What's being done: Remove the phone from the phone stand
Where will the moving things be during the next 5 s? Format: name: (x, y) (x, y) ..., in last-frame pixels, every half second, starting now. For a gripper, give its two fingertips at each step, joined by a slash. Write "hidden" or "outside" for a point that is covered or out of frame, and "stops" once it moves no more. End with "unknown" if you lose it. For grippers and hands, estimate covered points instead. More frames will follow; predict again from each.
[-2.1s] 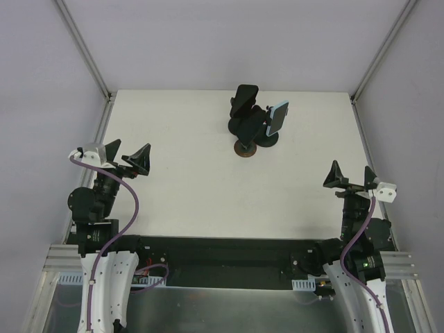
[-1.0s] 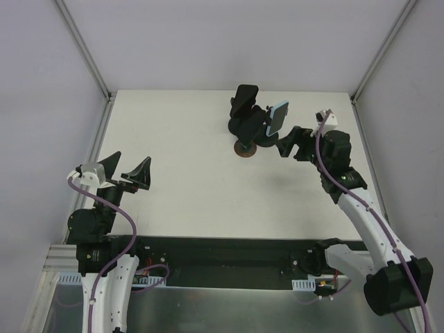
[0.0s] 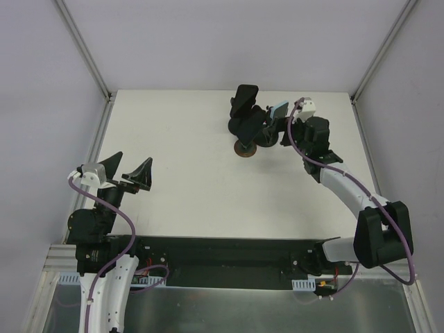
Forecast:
phone in light blue case: (277, 118) (277, 118) (279, 118) (279, 118) (278, 118) (285, 121) (298, 138) (282, 159) (247, 176) (228, 181) (228, 182)
black clamp phone stand with round base: (269, 127) (269, 127) (269, 127) (269, 127) (269, 127) (275, 129) (290, 146) (274, 165) (237, 184) (217, 191) (217, 191)
robot's left gripper: (121, 151)/(150, 156) (122, 151)/(150, 156) (123, 151)/(151, 156) (124, 151)/(151, 155) (124, 150)/(152, 155) (124, 150)/(152, 155) (125, 151)/(153, 156) (126, 151)/(153, 156) (146, 151)/(169, 160) (175, 161)/(190, 175) (192, 162)/(203, 181)
robot's right gripper: (264, 129)/(284, 126) (265, 113)/(285, 107) (268, 112)/(288, 105) (272, 113)/(291, 104) (269, 111)/(286, 101) (278, 114)/(293, 107) (293, 129)/(311, 126) (275, 151)/(294, 146) (231, 175)/(243, 160) (217, 184)/(224, 166) (224, 180)/(235, 157)

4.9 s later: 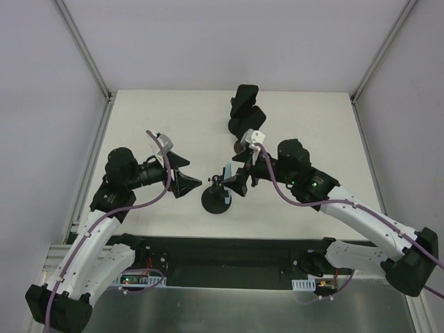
phone in light blue case: (228, 182) (228, 182) (229, 182) (232, 181) (233, 179) stops
robot's left gripper: (191, 162)/(202, 181) (206, 161)/(212, 182) (220, 171)/(223, 188) (227, 182)/(229, 188) (229, 181)/(233, 186) (229, 180)/(233, 185) (223, 181)/(231, 190) (223, 174)/(233, 185) (230, 178)/(234, 183) (230, 178)/(234, 183) (226, 177)/(230, 181)
robot's right gripper: (221, 182)/(232, 159) (239, 182)/(255, 162) (243, 182)/(259, 162) (241, 184)/(257, 164) (235, 184)/(251, 164) (233, 177)/(245, 165) (236, 172)/(237, 171) (235, 173)/(237, 172) (233, 172)/(238, 167) (229, 166)/(234, 162) (229, 167)/(230, 166)

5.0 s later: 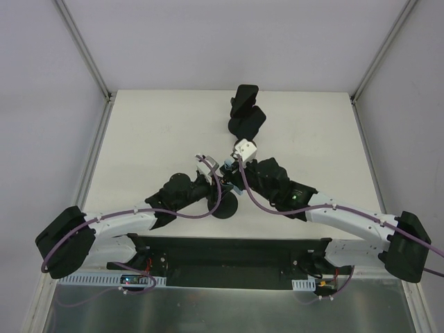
phone in light blue case: (233, 177) (233, 179) (233, 182) (240, 180) (247, 176) (247, 175) (247, 174) (247, 176) (245, 179) (241, 180) hidden
black clamp phone stand with round base: (225, 194) (223, 198) (222, 202) (228, 199) (238, 194) (239, 194) (239, 192) (239, 194) (236, 196) (232, 198) (225, 191)
robot's left gripper: (224, 178)/(229, 182) (224, 180)/(229, 184) (223, 183)/(227, 186) (219, 182)/(223, 185) (218, 173)/(232, 189) (229, 169)/(242, 188) (241, 175)/(244, 178) (238, 175)/(242, 179) (235, 178)/(239, 182) (230, 179)/(235, 183) (216, 174)/(220, 176)
robot's right gripper: (228, 168)/(230, 167) (230, 169)/(231, 168) (232, 171)/(234, 170) (243, 165)/(245, 164) (243, 166)/(245, 165) (241, 167)/(243, 166) (241, 167)/(243, 165) (244, 171)/(245, 170) (245, 174)/(247, 173) (246, 178)/(248, 177) (268, 166)/(270, 166)

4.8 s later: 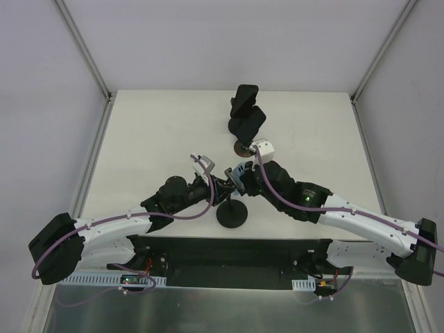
phone in light blue case: (239, 180) hidden (272, 171) (272, 171) (271, 173) (273, 174) (273, 175) (277, 176) (272, 177) (271, 174) (271, 173)
black clamp phone stand with round base: (232, 198) (212, 181) (197, 172) (150, 158) (124, 149) (123, 142) stops
robot's left gripper: (227, 180)/(231, 184) (208, 169)/(213, 171) (201, 162)/(207, 164) (139, 144)/(145, 142) (111, 135)/(117, 133) (110, 127)/(129, 123) (120, 110)/(149, 108) (187, 126)/(213, 140) (245, 164)/(260, 187) (257, 166)/(270, 188) (263, 172)/(269, 182)
robot's right gripper: (245, 175)/(247, 174) (273, 166)/(276, 166) (271, 169)/(273, 168) (271, 171)/(273, 170) (271, 173)/(273, 172) (272, 175)/(274, 174) (273, 175)/(275, 174) (279, 174)/(281, 174) (277, 174)/(279, 175) stops

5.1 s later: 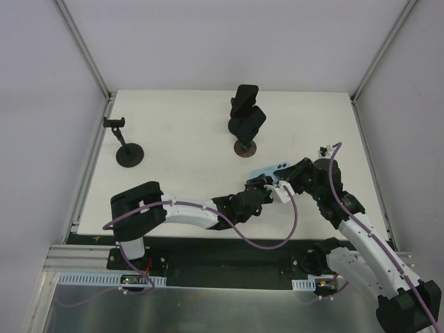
phone in light blue case: (271, 173) (268, 180) (235, 170) (186, 164) (174, 166) (175, 168) (173, 171) (171, 171) (171, 171) (174, 172) (180, 174)
robot's left gripper: (264, 174)/(267, 179) (262, 180)/(263, 182) (232, 171)/(233, 172) (180, 166)/(181, 165) (175, 168)/(176, 167) (174, 170)/(178, 169) (168, 171)/(180, 168) (166, 174)/(184, 170) (165, 172)/(186, 170) (166, 172)/(187, 173) (171, 175)/(189, 178)
robot's right gripper: (276, 172)/(277, 173) (273, 163)/(284, 174) (278, 162)/(295, 167) (278, 164)/(297, 167) (279, 164)/(299, 166) (279, 165)/(298, 167) (279, 166)/(298, 168) (278, 166)/(298, 168) stops

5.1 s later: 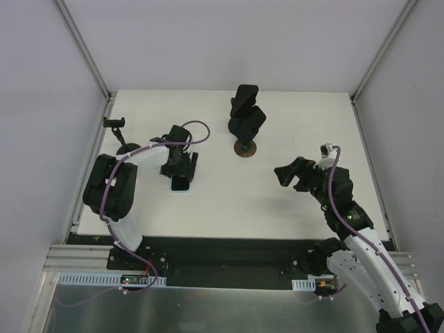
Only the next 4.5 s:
black phone: (250, 125) (250, 125) (250, 125) (250, 125) (250, 125) (252, 125) (254, 122) (247, 132) (227, 165) (222, 181)
robot's left gripper: (174, 177)/(192, 180) (174, 184)/(196, 188) (169, 158)/(193, 163) (148, 150)/(175, 159) (144, 147)/(172, 155) (145, 147)/(172, 155) (147, 148)/(174, 156) (162, 149)/(186, 160) (183, 157)/(204, 169) (207, 168)/(228, 183)
robot's right gripper: (276, 168)/(295, 171) (275, 169)/(294, 171) (271, 164)/(291, 166) (261, 131)/(280, 135) (253, 119)/(265, 121) (256, 118)/(258, 119) (260, 118)/(261, 118) (259, 119)/(261, 119) (230, 160)/(231, 160) (226, 172)/(227, 172)

